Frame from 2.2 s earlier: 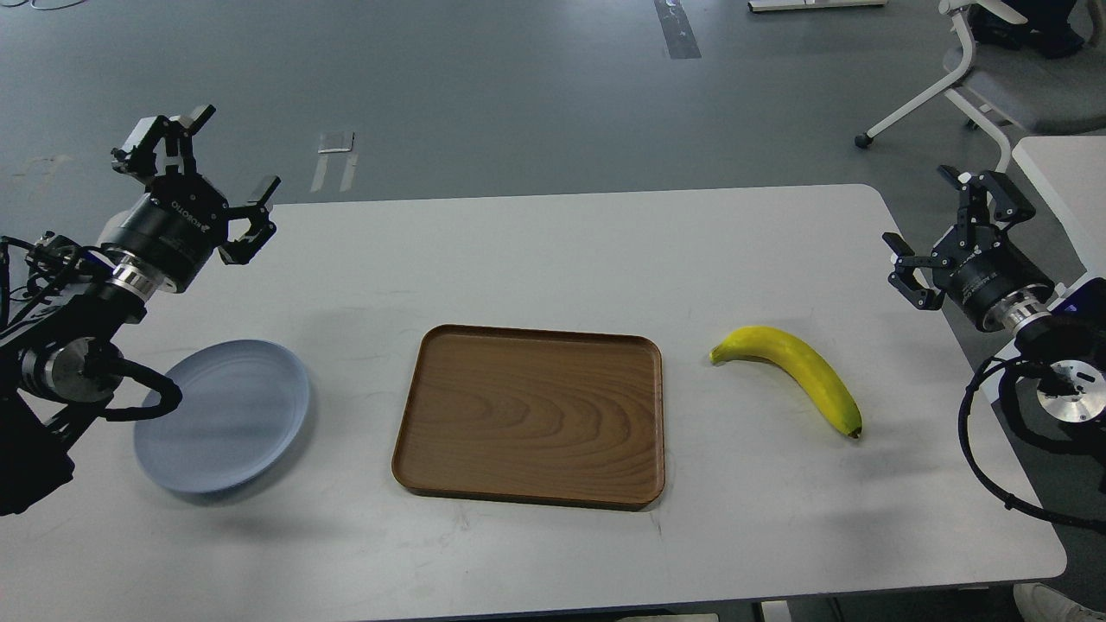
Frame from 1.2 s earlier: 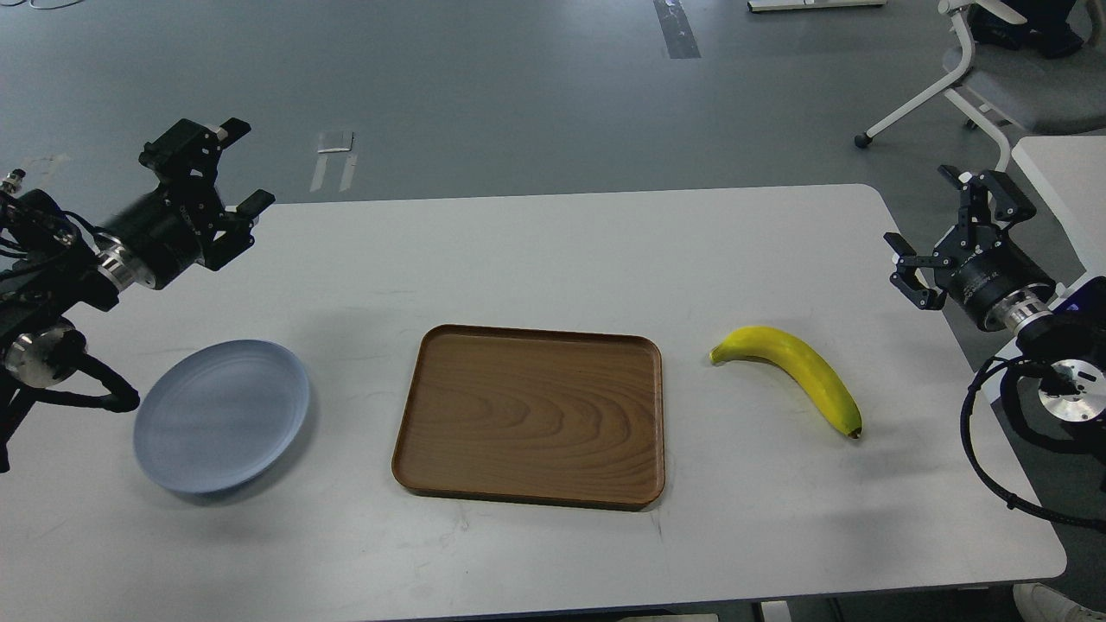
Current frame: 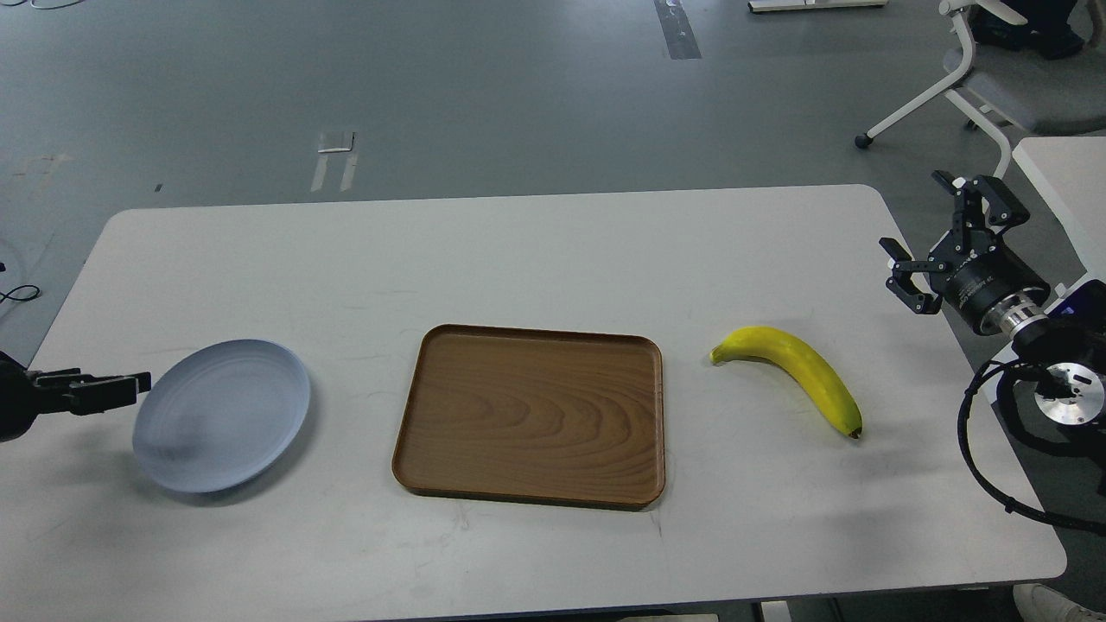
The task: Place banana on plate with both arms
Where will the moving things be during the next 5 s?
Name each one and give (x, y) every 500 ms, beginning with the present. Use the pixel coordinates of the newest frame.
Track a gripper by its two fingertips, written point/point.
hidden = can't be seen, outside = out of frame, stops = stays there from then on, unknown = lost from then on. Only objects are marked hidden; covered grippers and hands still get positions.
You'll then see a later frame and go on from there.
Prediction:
light blue plate: (223, 416) (223, 416) (223, 416) (243, 368) (326, 336) (511, 379) (533, 400) (548, 399) (559, 397) stops
robot's left gripper: (146, 386)/(82, 385) (160, 411)/(106, 415) (150, 417)/(141, 418) (148, 404)/(148, 404) (295, 270)/(295, 270) (461, 322)/(461, 322) (486, 351)/(486, 351) (509, 356)/(509, 356) (529, 352)/(484, 331) (447, 119)/(434, 174) (153, 11)/(225, 85)
robot's right gripper: (945, 177)/(893, 238) (953, 177)/(900, 238) (947, 179)/(895, 240) (948, 178)/(895, 239) (951, 179)/(898, 239) (958, 178)/(905, 238) (956, 178)/(903, 239) (963, 178)/(910, 238) (972, 177)/(918, 238) (984, 174)/(930, 236) (902, 116)/(890, 185)

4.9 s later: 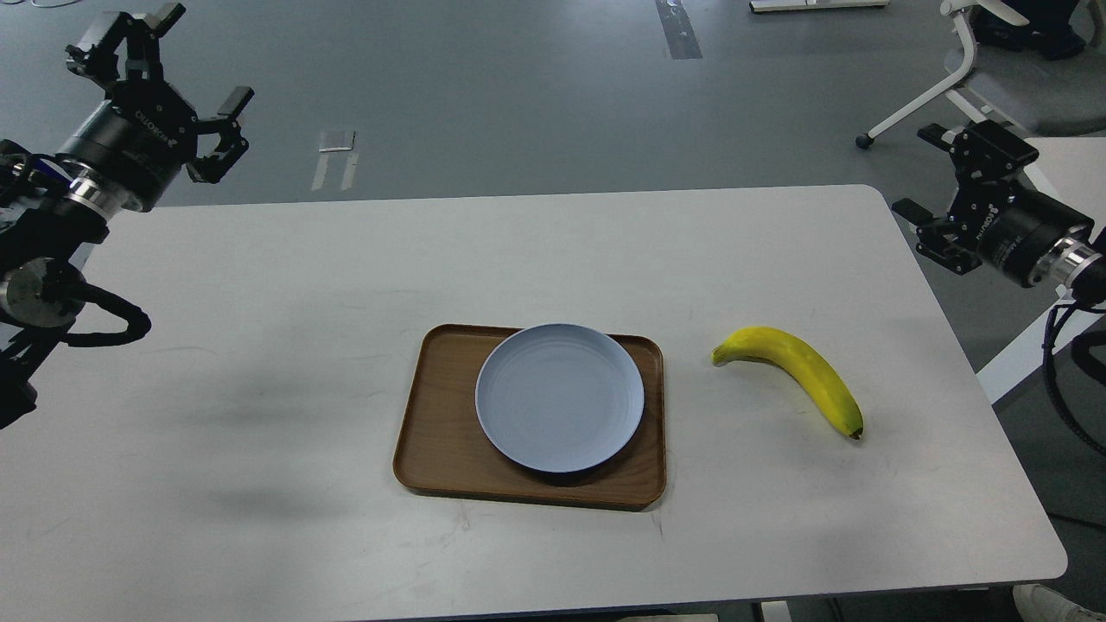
yellow banana: (797, 370) (797, 370) (797, 370) (797, 370) (798, 366) (776, 326) (679, 304) (573, 355) (559, 367) (556, 373) (555, 384)
robot's left gripper: (171, 10)/(239, 85) (141, 11)/(216, 85) (143, 29)/(217, 100) (145, 41)/(216, 111) (142, 41)/(214, 111) (131, 30)/(206, 101) (115, 15)/(196, 86) (113, 14)/(194, 85) (110, 13)/(192, 85) stops
robot's right gripper: (933, 132)/(904, 202) (792, 228)/(842, 231) (817, 359)/(867, 331) (790, 383)/(837, 356) (802, 387)/(807, 384) (805, 337)/(805, 337) (665, 299)/(665, 299) (591, 361)/(591, 361) (565, 380)/(578, 370) (560, 387)/(594, 362) (567, 303)/(616, 284)

